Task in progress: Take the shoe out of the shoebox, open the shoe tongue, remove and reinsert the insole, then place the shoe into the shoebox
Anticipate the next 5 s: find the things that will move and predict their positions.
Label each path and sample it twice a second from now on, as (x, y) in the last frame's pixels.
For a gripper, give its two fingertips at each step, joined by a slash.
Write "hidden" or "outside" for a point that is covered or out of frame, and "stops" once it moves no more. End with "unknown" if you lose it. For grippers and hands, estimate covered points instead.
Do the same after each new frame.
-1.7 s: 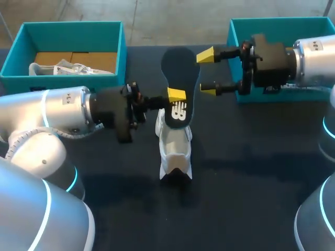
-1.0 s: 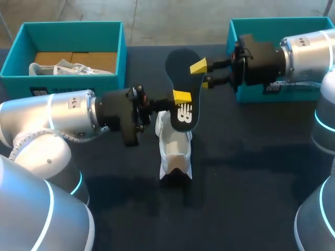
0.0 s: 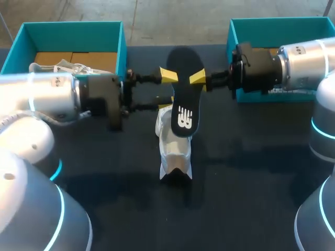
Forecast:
black and blue insole: (185, 91) (182, 94) (180, 97) (178, 98) (176, 98) (174, 99) (173, 99) (174, 100) (175, 100) (178, 101) (181, 101)
robot's left gripper: (177, 78)/(174, 99) (165, 80)/(150, 100) (175, 60)/(153, 85) (189, 62)/(158, 81) (185, 66)/(149, 78) (187, 68)/(151, 78) (190, 67)/(153, 75) (190, 67)/(153, 76) (191, 56)/(156, 71) (176, 51)/(147, 73) (165, 49)/(144, 72)
robot's right gripper: (190, 82)/(190, 83) (189, 88)/(189, 89) (185, 88)/(185, 89) (181, 89)/(181, 90) (181, 89)/(182, 90) (178, 89)/(178, 90) (177, 90)/(177, 91) (177, 91)/(177, 92) (179, 91)/(179, 92) (183, 92)/(184, 93) (184, 93)/(184, 94)

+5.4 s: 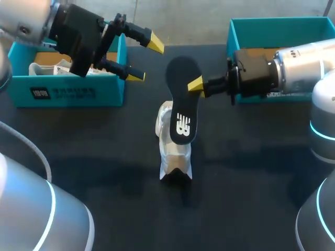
black and blue insole: (184, 99) (188, 95) (188, 93) (183, 94) (180, 94) (179, 95) (179, 97) (177, 100) (172, 101) (167, 101) (165, 102)
robot's left gripper: (162, 51)/(145, 76) (160, 58)/(149, 84) (159, 64)/(155, 91) (172, 65)/(171, 89) (183, 70)/(182, 84) (184, 73)/(184, 83) (185, 76)/(184, 85) (185, 81)/(184, 83) (180, 88)/(180, 90) (175, 90)/(175, 92) (173, 91)/(173, 94)
robot's right gripper: (188, 89)/(189, 90) (194, 87)/(194, 88) (195, 84)/(195, 85) (187, 84)/(188, 85) (184, 84)/(184, 85) (183, 84)/(184, 85) (183, 85)/(183, 86) (184, 86)/(184, 87) (189, 81)/(193, 97) (193, 80)/(203, 90) (194, 78)/(206, 87)

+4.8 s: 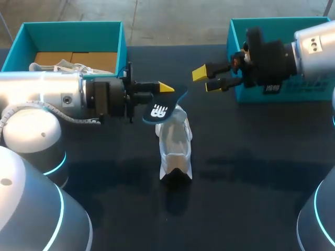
black and blue insole: (165, 102) (165, 102) (162, 98) (156, 92) (144, 81) (147, 89) (150, 92) (154, 95) (156, 101) (159, 108) (160, 114)
robot's left gripper: (173, 91)/(173, 93) (173, 91)/(173, 94) (173, 91)/(173, 94) (168, 85)/(168, 88) (158, 82)/(158, 85) (160, 94)/(160, 96) (161, 98)/(161, 101) (168, 102)/(168, 104) (171, 108)/(171, 110) (172, 115)/(173, 117) (172, 120)/(172, 122)
robot's right gripper: (193, 78)/(206, 87) (194, 78)/(206, 87) (193, 78)/(206, 87) (198, 88)/(211, 86) (205, 93)/(216, 86) (210, 101)/(220, 86) (215, 121)/(221, 93) (220, 126)/(225, 97) (223, 142)/(226, 113) (215, 143)/(213, 115) (204, 144)/(202, 116)

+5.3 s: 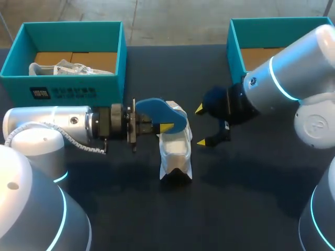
black and blue insole: (162, 116) (163, 120) (166, 123) (169, 127) (172, 130) (169, 133) (171, 135) (173, 137) stops
robot's left gripper: (173, 122)/(173, 124) (174, 123)/(174, 125) (176, 129)/(176, 131) (178, 132)/(178, 134) (181, 135)/(181, 137) (177, 138)/(177, 140) (177, 141)/(177, 143) (179, 141)/(179, 143) (179, 140)/(179, 142) (179, 135)/(179, 143) (177, 138)/(177, 141)
robot's right gripper: (200, 143)/(198, 116) (205, 145)/(203, 118) (208, 150)/(206, 122) stops

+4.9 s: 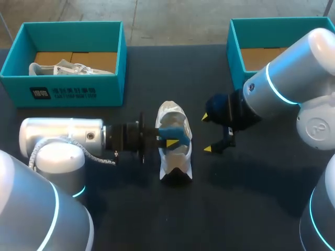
robot's left gripper: (178, 135)/(178, 140) (178, 144)/(178, 146) (177, 143)/(176, 145) (179, 141)/(179, 143) (176, 135)/(176, 144) (176, 145)/(176, 147) (177, 140)/(177, 142) (178, 133)/(177, 144) (176, 145)/(175, 146) (175, 143)/(175, 145) (177, 134)/(176, 146)

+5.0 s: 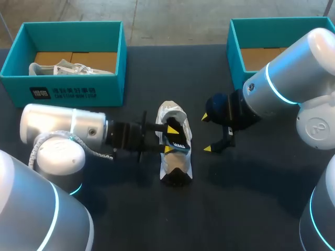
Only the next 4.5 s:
robot's left gripper: (177, 134)/(176, 146) (176, 145)/(175, 147) (176, 144)/(176, 145) (179, 135)/(177, 146) (176, 145)/(175, 147) (175, 142)/(174, 144) (178, 134)/(175, 147) (176, 143)/(176, 145) (174, 144)/(174, 145) (177, 134)/(175, 147)

